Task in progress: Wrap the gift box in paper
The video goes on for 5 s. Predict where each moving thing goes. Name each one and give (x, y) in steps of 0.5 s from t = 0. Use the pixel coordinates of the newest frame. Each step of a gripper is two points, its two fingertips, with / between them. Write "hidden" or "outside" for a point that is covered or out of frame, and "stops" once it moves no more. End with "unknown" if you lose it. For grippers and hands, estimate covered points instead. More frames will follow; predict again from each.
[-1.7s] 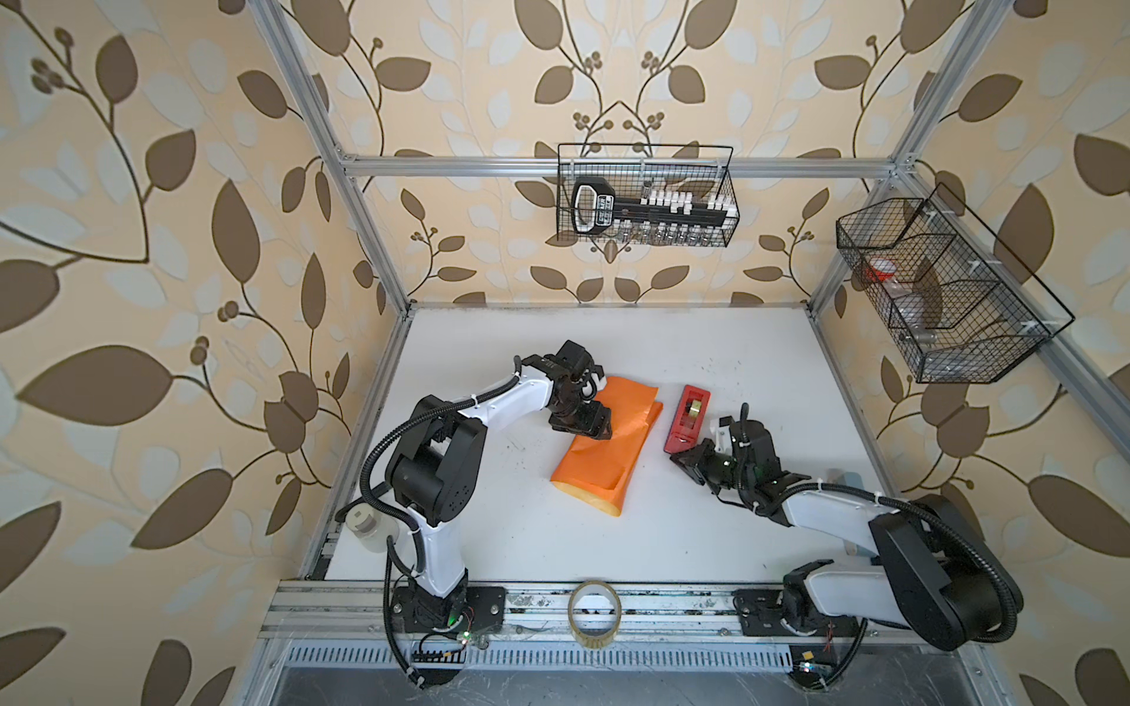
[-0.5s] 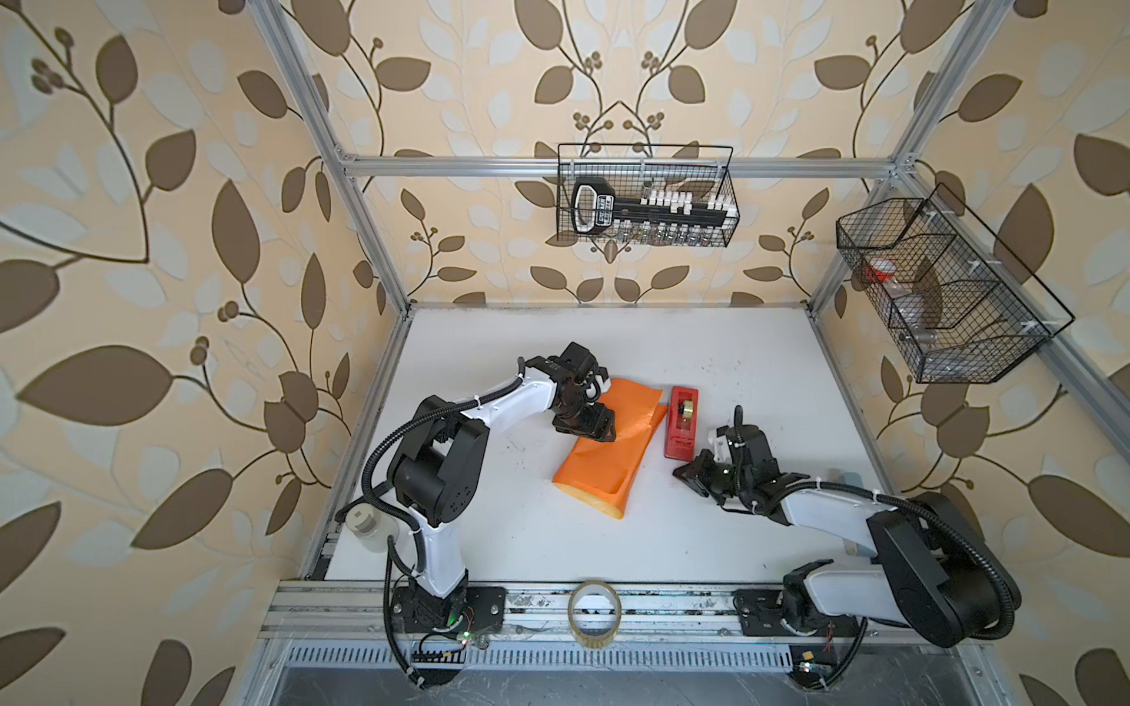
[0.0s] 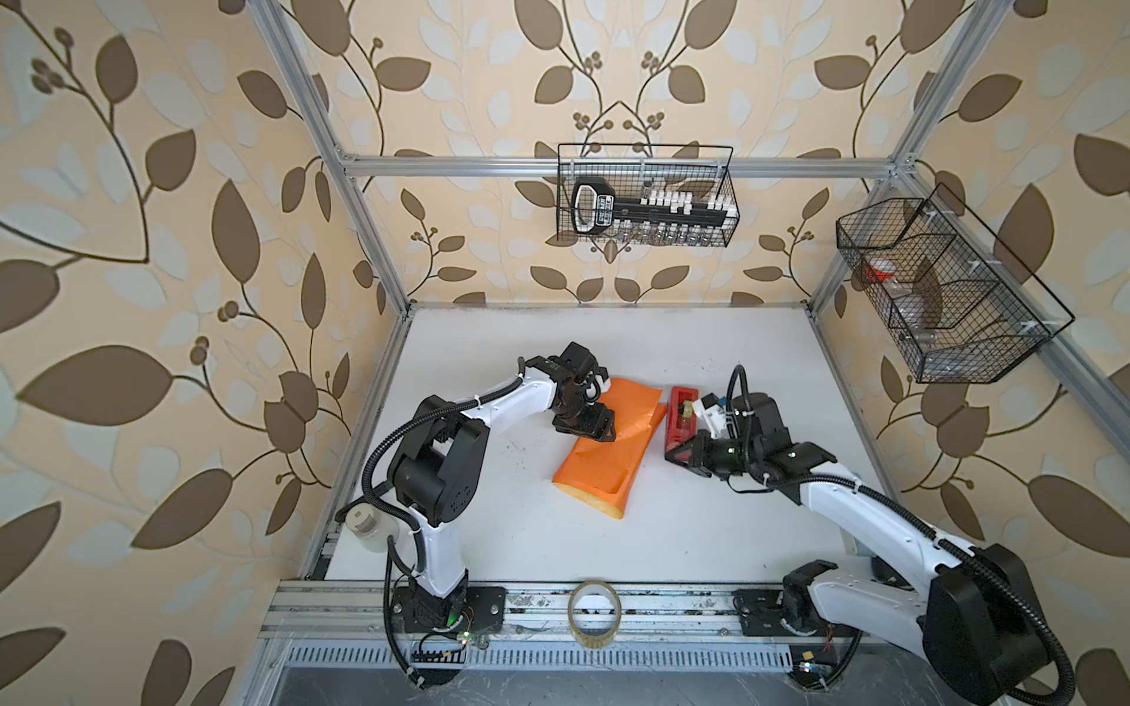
right gripper: (666, 454)/(667, 459) (644, 448)/(647, 452) (635, 449)/(638, 453) (632, 449)/(636, 452) (636, 443)/(640, 446) (636, 441)/(639, 445) (636, 446)/(639, 450) stops

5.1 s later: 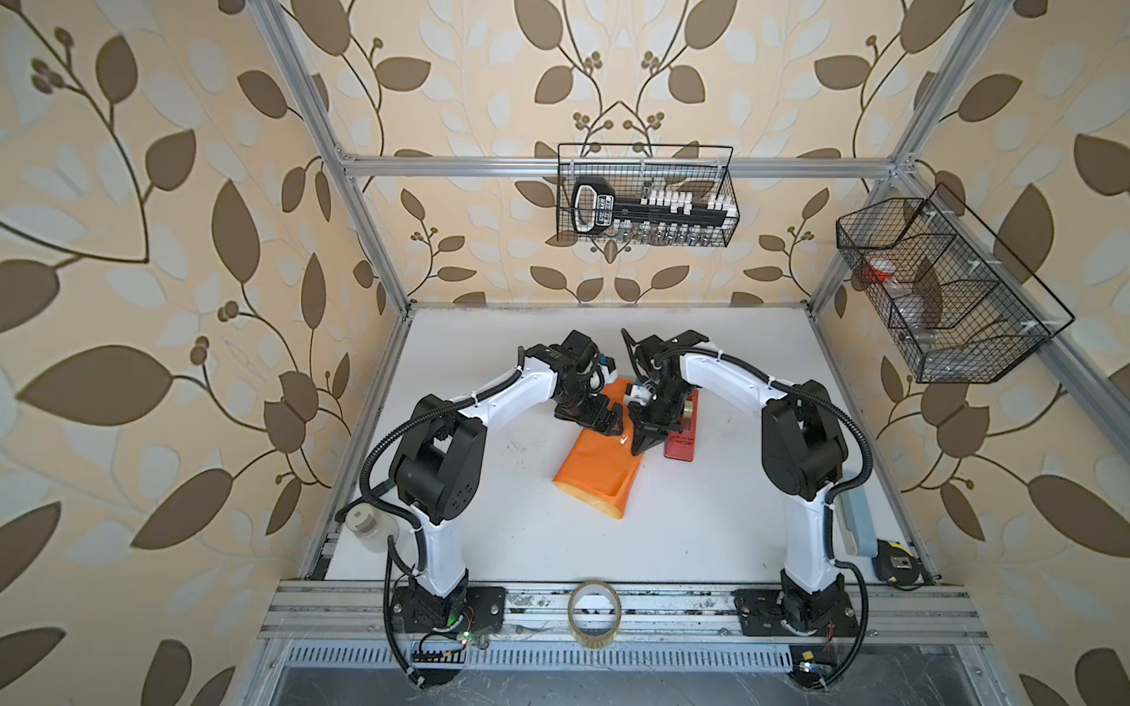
left gripper: (621, 432)/(616, 436) (614, 406)/(607, 411) (625, 448)/(620, 452) (632, 439)/(627, 443) stops
right gripper: (630, 452)/(634, 455) (630, 452)/(634, 455) (630, 452)/(634, 455) (630, 452)/(634, 455) (630, 452)/(634, 455) (629, 447)/(637, 454) (640, 447)/(650, 454) (648, 448)/(659, 454) (644, 452)/(653, 457) stops

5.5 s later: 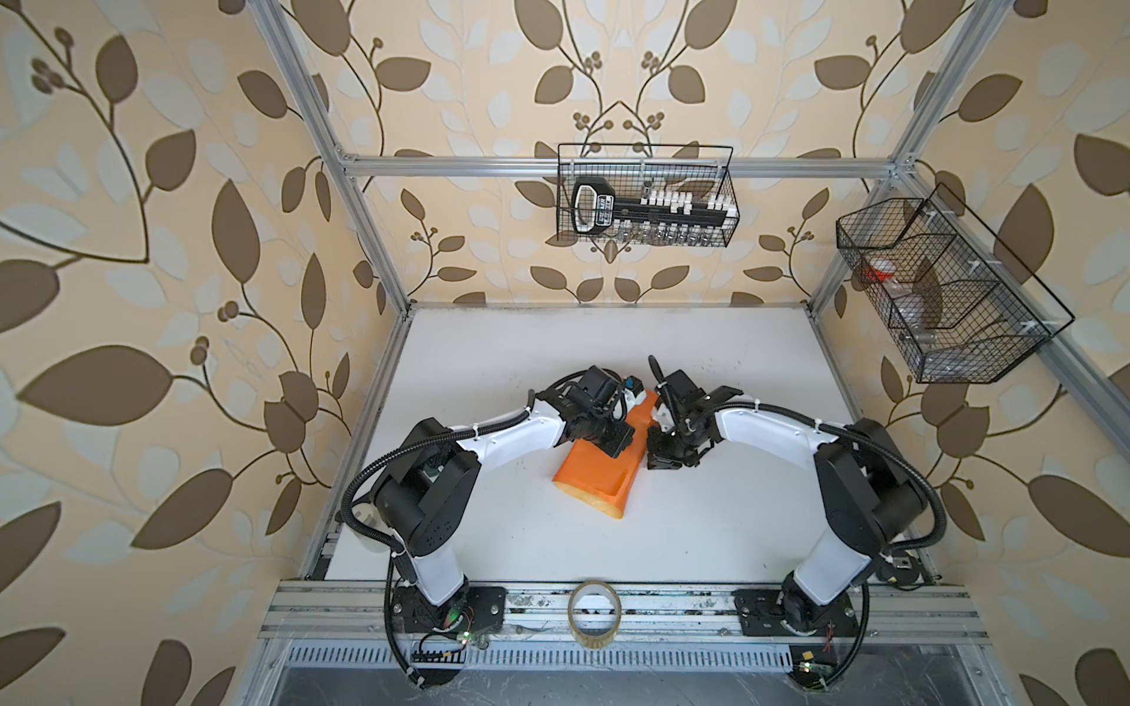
gift box in orange wrapping paper: (611, 443) (609, 442) (604, 441) (602, 440) (597, 430) (601, 413) stops
left gripper: (634, 439)/(629, 445) (624, 424)/(618, 429) (585, 438)/(578, 443) (589, 443)/(583, 447) (593, 439)/(588, 443) (597, 424)/(591, 429) (591, 437)/(585, 443) (590, 453)/(582, 461) (590, 442)/(581, 452) (591, 452)/(581, 462) (590, 454)/(579, 464)
right gripper: (646, 462)/(655, 469) (643, 444)/(650, 450) (629, 445)/(636, 451) (629, 451)/(637, 458) (622, 434)/(631, 441) (625, 414)/(634, 420) (631, 432)/(639, 439) (629, 451)/(636, 459) stops

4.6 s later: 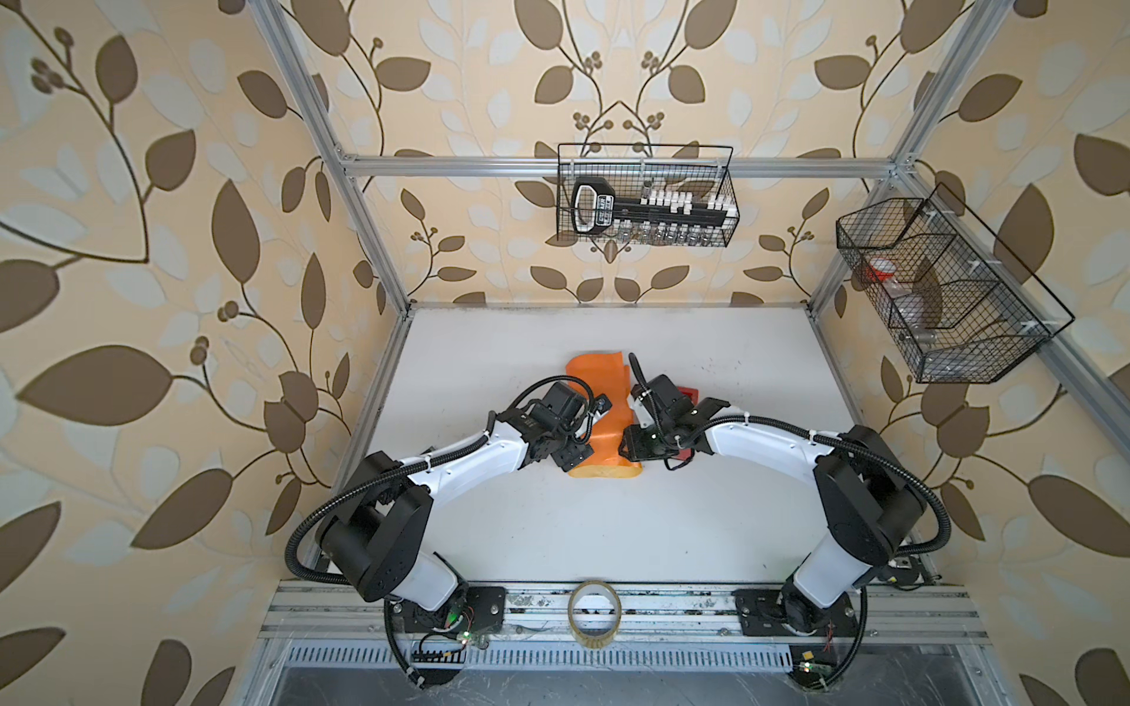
left gripper: (591, 454)/(581, 464) (586, 451)/(576, 462) (567, 439)/(558, 450) (569, 439)/(559, 450) (562, 436)/(552, 447) (562, 436)/(549, 446) (558, 430)/(546, 441) (556, 428)/(546, 437) (558, 428)/(551, 436) stops
right gripper: (620, 450)/(627, 459) (623, 436)/(630, 446) (593, 381)/(604, 392) (590, 397)/(600, 406) (594, 406)/(603, 413) (590, 408)/(600, 416) (582, 412)/(595, 423) (578, 418)/(592, 430) stops

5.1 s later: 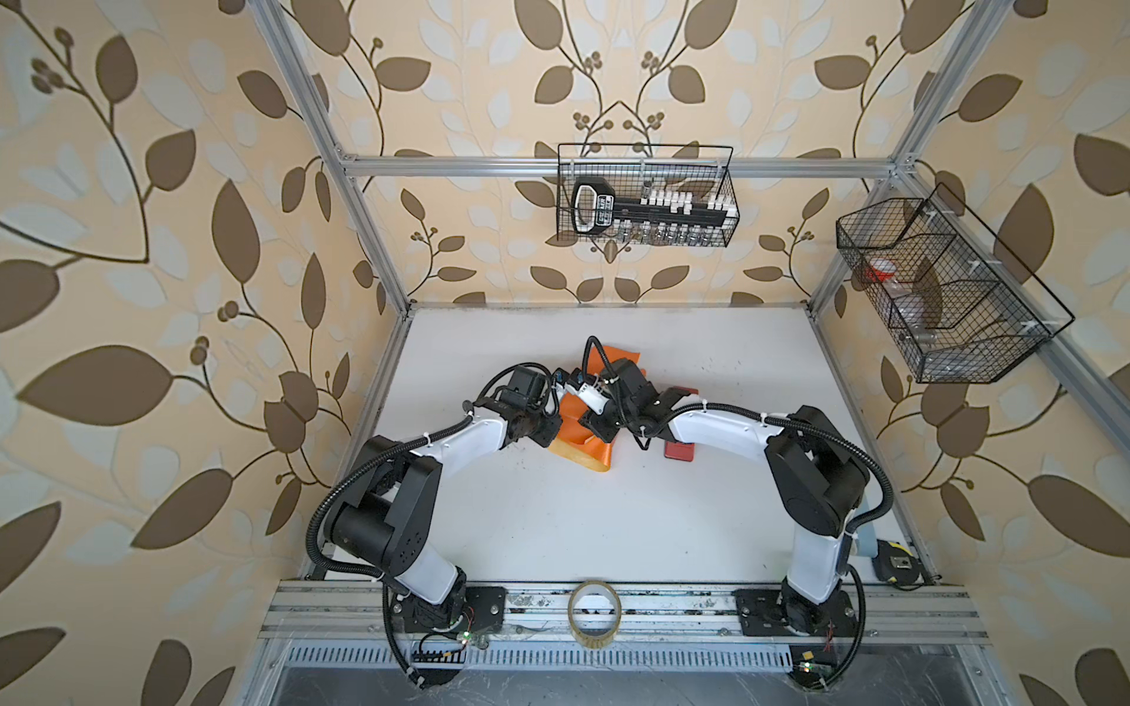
gift box in orange wrapping paper: (591, 409) (599, 408) (617, 406) (625, 406) stops
left gripper: (563, 425)/(556, 438) (576, 427)/(569, 439) (587, 430)/(580, 443) (588, 425)/(581, 439) (589, 423)/(581, 435) (595, 426)/(586, 440) (596, 432)/(588, 447) (596, 435)/(588, 449) (575, 419)/(567, 433) (567, 410)/(560, 425) (581, 421)/(575, 435)
right gripper: (577, 420)/(593, 434) (586, 422)/(602, 436) (608, 425)/(624, 439) (624, 430)/(640, 444) stops

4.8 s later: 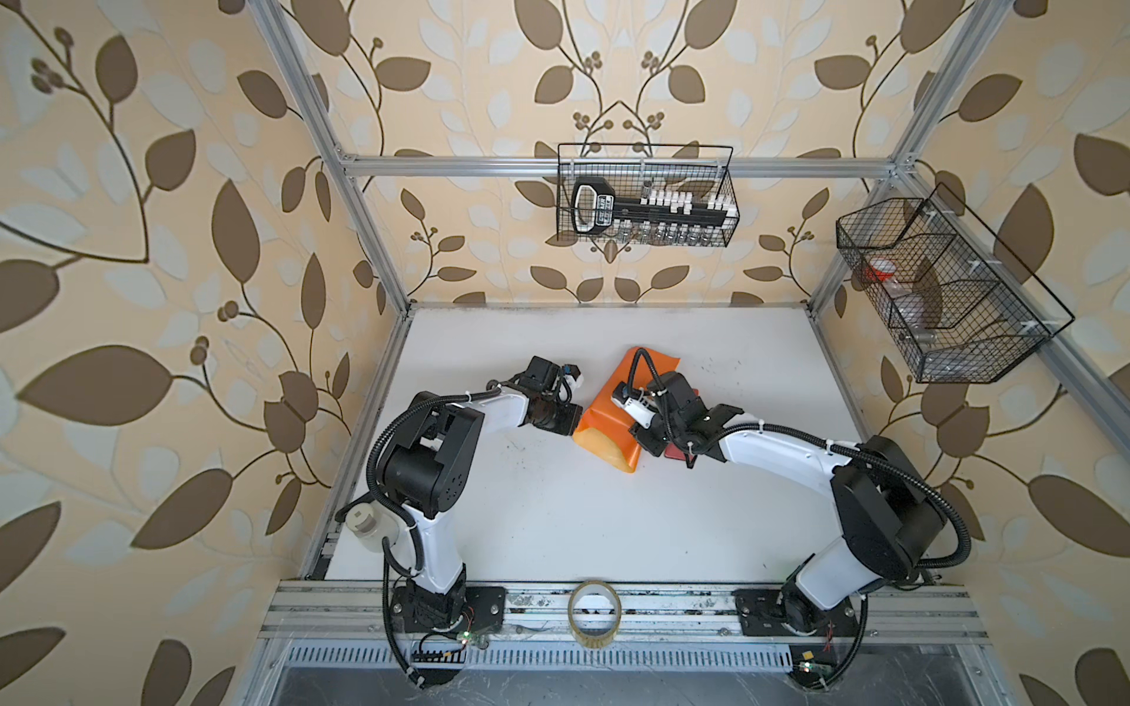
left gripper: (581, 418)/(574, 432) (583, 425)/(577, 439) (586, 425)/(581, 436) (591, 429)/(585, 438) (592, 428)/(587, 437) (590, 424)/(585, 433) (588, 419)/(583, 428) (597, 423)/(590, 432) (600, 430)/(593, 439) stops

